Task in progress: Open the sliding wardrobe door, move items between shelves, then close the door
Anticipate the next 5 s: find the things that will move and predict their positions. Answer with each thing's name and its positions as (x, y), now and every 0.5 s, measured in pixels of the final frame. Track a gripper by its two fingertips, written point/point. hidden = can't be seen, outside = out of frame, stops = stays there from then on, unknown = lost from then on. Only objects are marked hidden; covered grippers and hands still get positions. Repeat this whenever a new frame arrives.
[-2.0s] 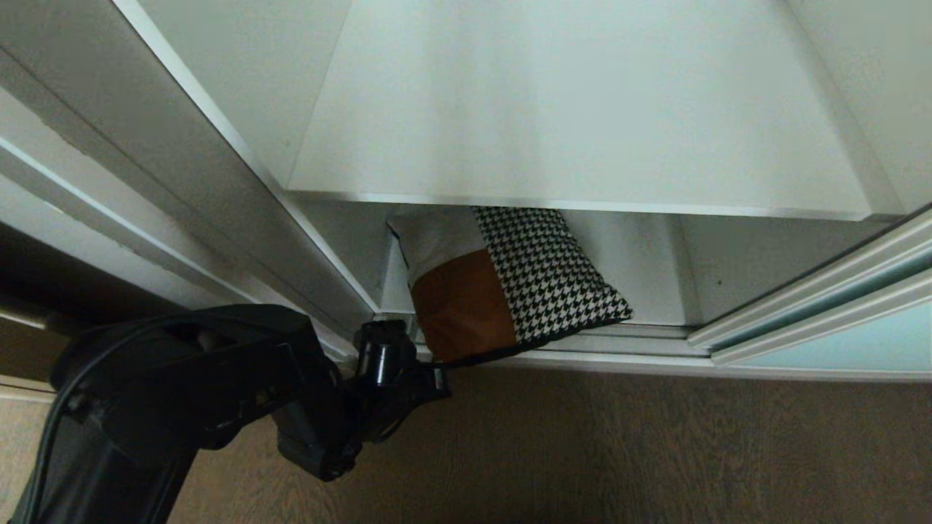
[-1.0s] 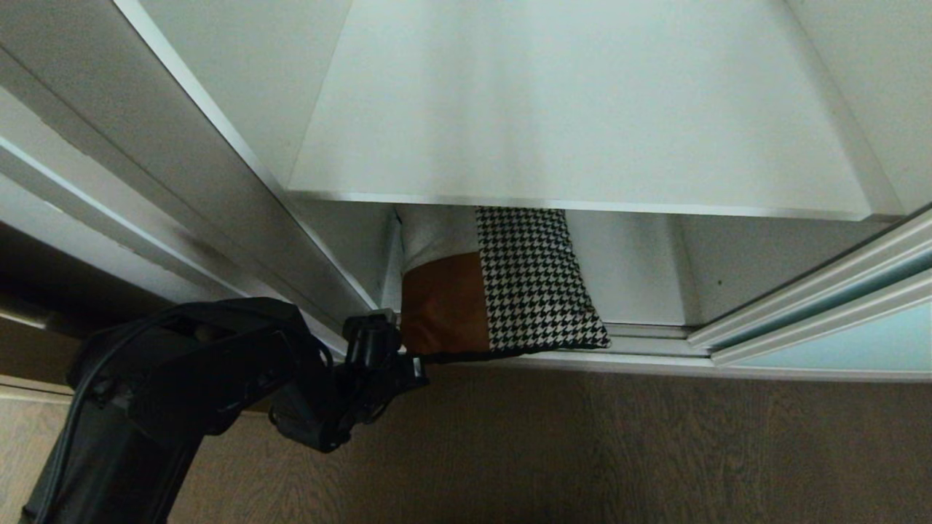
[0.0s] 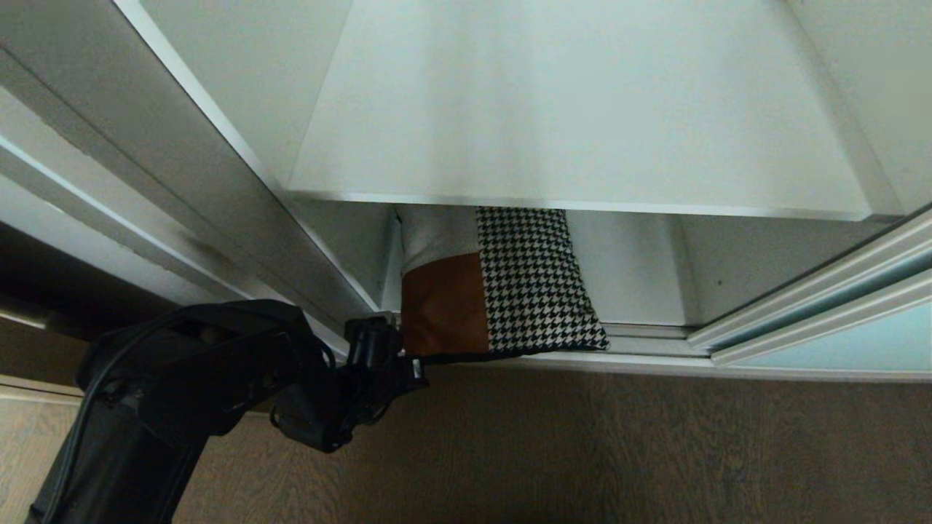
robot's left gripper: (409, 360)/(409, 360) (412, 353)/(413, 353) (414, 350)/(415, 350) (425, 343)/(426, 343) (431, 342)/(432, 342) (438, 351)/(439, 351) stops
robot's right gripper: outside outside (850, 431)/(851, 431) (725, 415)/(726, 416) (678, 407)/(679, 407) (650, 400)/(651, 400) (629, 365)/(630, 366) (610, 326)/(619, 331) (600, 316)/(626, 327) (591, 310)/(622, 324) (584, 301)/(616, 314)

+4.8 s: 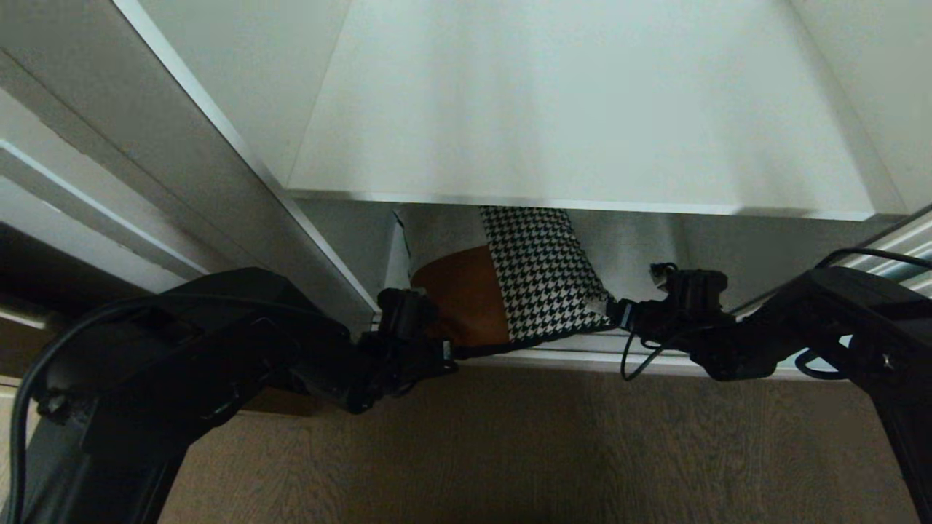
patchwork houndstooth cushion: (501, 269) (500, 269) (499, 268) (511, 268) (523, 269) (534, 272) (542, 284) (543, 302) (542, 320) (543, 324) (549, 331)
robot's left gripper: (437, 347)/(438, 347) (439, 344)/(439, 344) (440, 337)/(440, 337) (442, 334)/(443, 334) (439, 333)/(440, 333) (428, 323)/(429, 323) (426, 313)/(427, 313) (436, 315)/(437, 315) (442, 310)/(443, 310) (443, 297)/(444, 297) (455, 292)/(456, 292)
robot's right gripper: (586, 301)/(617, 315) (582, 305)/(611, 317) (589, 316)/(592, 318) (594, 328)/(597, 329) (608, 322)/(610, 323) (629, 312)/(631, 313) (637, 326)/(639, 328) (634, 356)/(636, 357) (641, 353)/(643, 355) (648, 348)/(650, 349) (655, 334)/(657, 336)

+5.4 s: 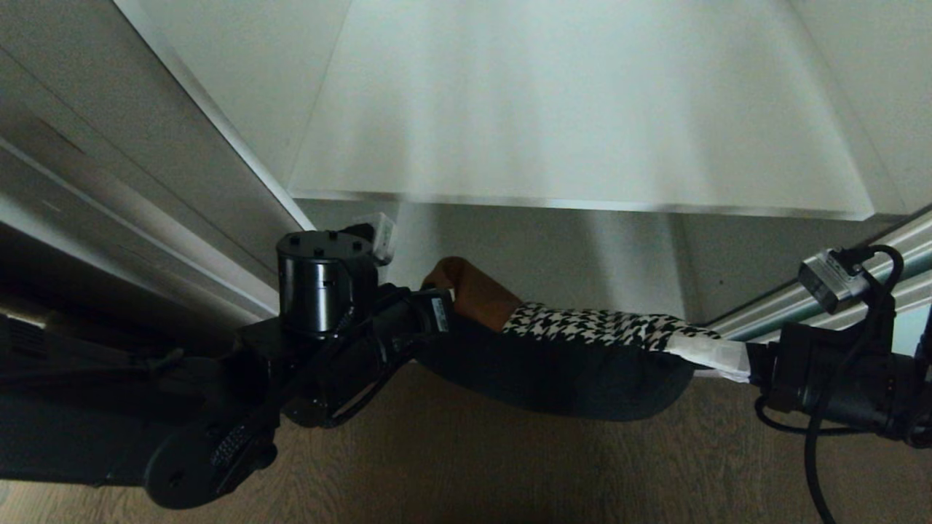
patchwork houndstooth cushion: (556, 345) (561, 330) (562, 339) (560, 345) (556, 346) (553, 348) (555, 352) (556, 357) (558, 367) (559, 376) (560, 391)
robot's right gripper: (672, 337)/(672, 339) (678, 335)/(679, 337) (680, 334)/(681, 336) (679, 336)/(680, 338) (675, 341)/(676, 342) (674, 342)/(675, 344) (674, 344)/(675, 345) (674, 347)/(675, 348) (675, 348)/(676, 349) (674, 351)/(675, 352) (670, 356)/(670, 358)

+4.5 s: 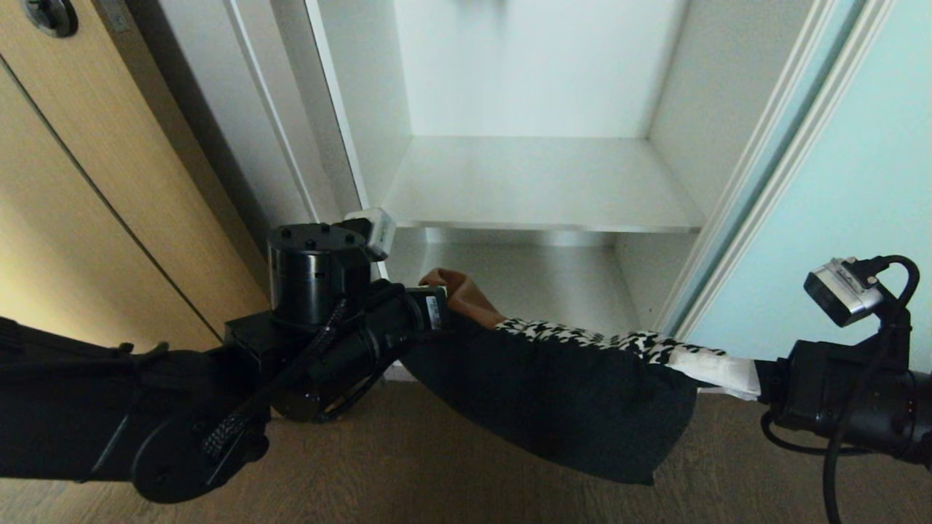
patchwork houndstooth cushion: (559, 377) (560, 392) (561, 405) (561, 416) (563, 425) (564, 427) (562, 426) (561, 426) (561, 429) (554, 421) (567, 365)
robot's left gripper: (439, 287)/(440, 287) (439, 287)/(440, 287) (440, 290)/(441, 290) (442, 298)/(443, 298) (441, 306)/(442, 306) (440, 307)/(441, 307) (440, 306)/(441, 306) (440, 307)/(441, 307) (439, 312)/(440, 312) (434, 305)/(435, 305) (429, 249)/(430, 248)
robot's right gripper: (674, 351)/(675, 353) (669, 356)/(670, 358) (670, 356)/(671, 358) (670, 356)/(671, 358) (668, 358)/(669, 359) (667, 360)/(668, 361) (666, 361)/(667, 363) (665, 362)/(666, 363) (665, 362)/(666, 364) (663, 353)/(664, 355) (687, 271)/(688, 273)

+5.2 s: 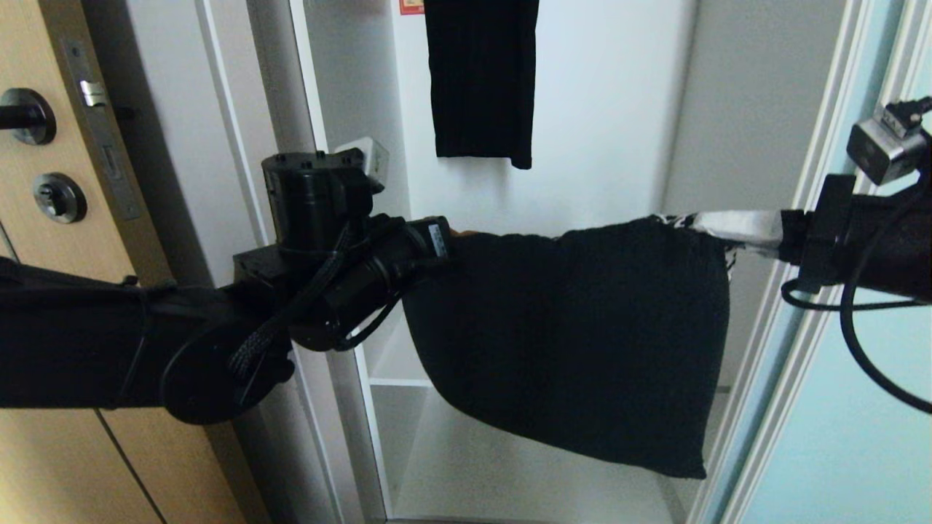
patchwork houndstooth cushion: (574, 339) (563, 269) (536, 239) (535, 278) (536, 301) (537, 276) (537, 244) (537, 252) (528, 255) stops
robot's left gripper: (433, 223)/(434, 223) (428, 161)/(429, 161) (423, 149)/(423, 149) (432, 227)/(433, 227) (431, 263)/(431, 263) (431, 221)/(432, 221) (426, 119)/(427, 119) (426, 193)/(427, 193) (417, 150)/(418, 150) (416, 187)/(417, 187) (409, 169)/(410, 169)
robot's right gripper: (698, 213)/(699, 216) (680, 118)/(681, 122) (645, 126)/(646, 128) (622, 221)/(623, 223) (630, 258)/(631, 260) (636, 208)/(638, 210) (655, 90)/(656, 92) (625, 171)/(627, 173) (638, 132)/(639, 134) (625, 173)/(627, 175) (629, 159)/(630, 161)

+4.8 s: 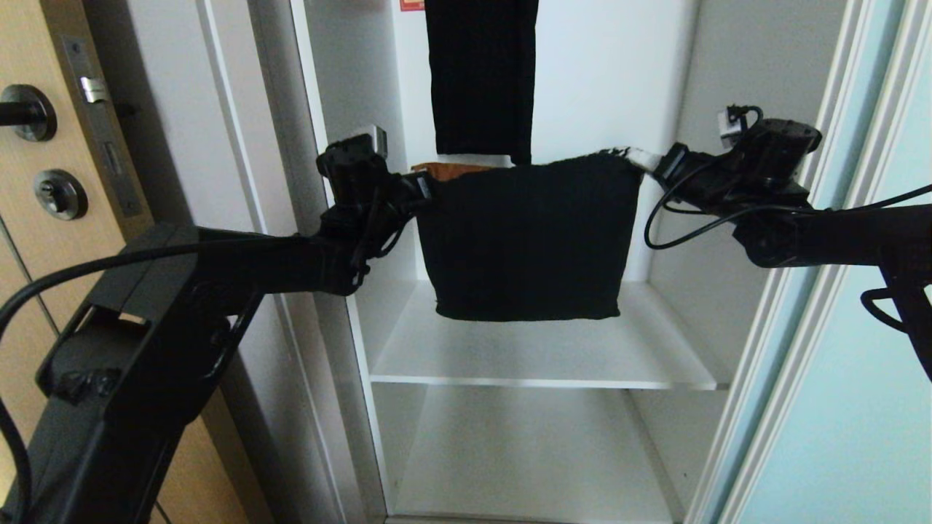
patchwork houndstooth cushion: (526, 239) (523, 263) (521, 281) (531, 269) (535, 274) (531, 277) (524, 288) (518, 299) (520, 317) (526, 327) (530, 317)
robot's left gripper: (413, 170)/(413, 170) (416, 226)/(417, 226) (415, 218)/(415, 218) (408, 200)/(409, 200) (411, 216)/(412, 216) (407, 182)/(407, 182) (406, 170)/(406, 170) (410, 243)/(411, 243) (416, 279)/(416, 279) (420, 324)/(420, 324) (409, 300)/(410, 300)
robot's right gripper: (633, 149)/(634, 150) (615, 205)/(616, 206) (622, 187)/(623, 189) (634, 162)/(635, 164) (652, 169)/(652, 171) (636, 158)/(637, 160) (620, 152)/(620, 154) (604, 226)/(605, 228) (613, 253)/(614, 255) (625, 277)/(626, 279) (637, 266)/(637, 268)

